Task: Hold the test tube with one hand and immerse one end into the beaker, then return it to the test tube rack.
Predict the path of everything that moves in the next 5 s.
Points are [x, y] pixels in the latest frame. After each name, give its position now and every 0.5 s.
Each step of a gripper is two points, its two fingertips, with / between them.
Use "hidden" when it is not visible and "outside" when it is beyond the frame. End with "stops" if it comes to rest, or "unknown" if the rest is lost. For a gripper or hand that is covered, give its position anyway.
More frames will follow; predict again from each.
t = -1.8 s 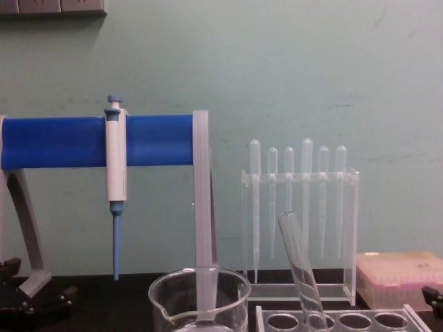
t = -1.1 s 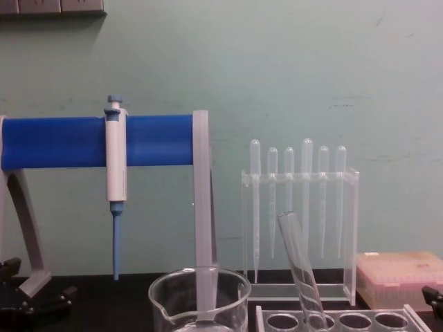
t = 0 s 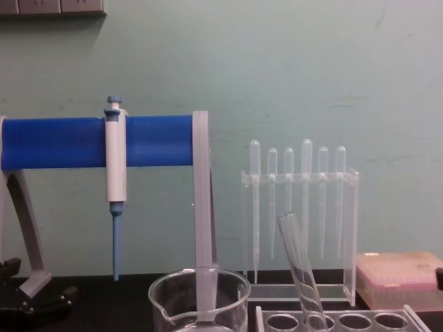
glass test tube: [310, 300] [310, 300] [310, 300] [310, 300] [312, 289] [322, 248] [330, 214] stops
right gripper: [438, 277]/[442, 254] [383, 279]/[395, 255] [328, 280]/[347, 256] [273, 282]/[298, 257] [283, 257]/[299, 245] [298, 206]/[313, 198] [309, 170]/[325, 165] stops

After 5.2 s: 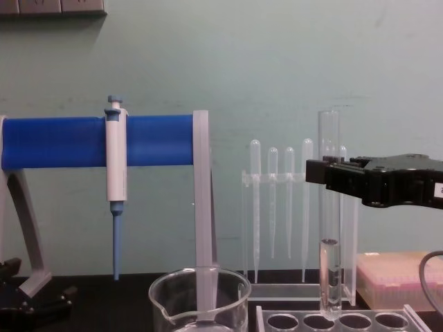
glass test tube: [330, 214] [330, 214] [330, 214] [330, 214] [330, 214] [326, 204] [316, 179] [246, 192] [196, 228] [199, 286] [200, 283]
right gripper: [309, 171]/[325, 165] [309, 171]/[325, 165] [309, 171]/[325, 165] [309, 171]/[325, 165] [309, 171]/[325, 165] [305, 161]/[321, 155] [295, 135]/[312, 131] [225, 149]/[242, 144] [175, 188]/[192, 181] [179, 250]/[196, 240] [179, 247]/[197, 238]

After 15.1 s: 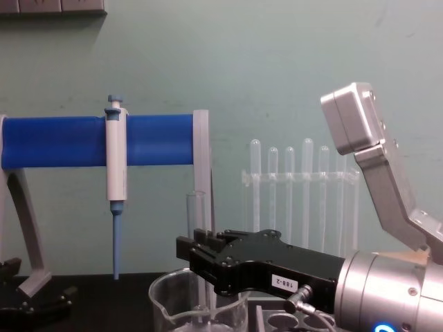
glass test tube: [200, 284] [200, 284] [199, 268] [226, 216] [272, 141] [314, 188] [321, 233] [320, 270] [317, 300] [309, 301] [309, 301]
right gripper: [179, 248]/[197, 238] [179, 248]/[197, 238] [177, 230]/[195, 221] [204, 175]/[222, 169] [250, 96]/[267, 93] [292, 147]/[308, 141] [298, 196]/[313, 188] [295, 236]/[310, 226] [296, 272]/[314, 258] [332, 281]/[359, 259] [431, 272]/[442, 250]

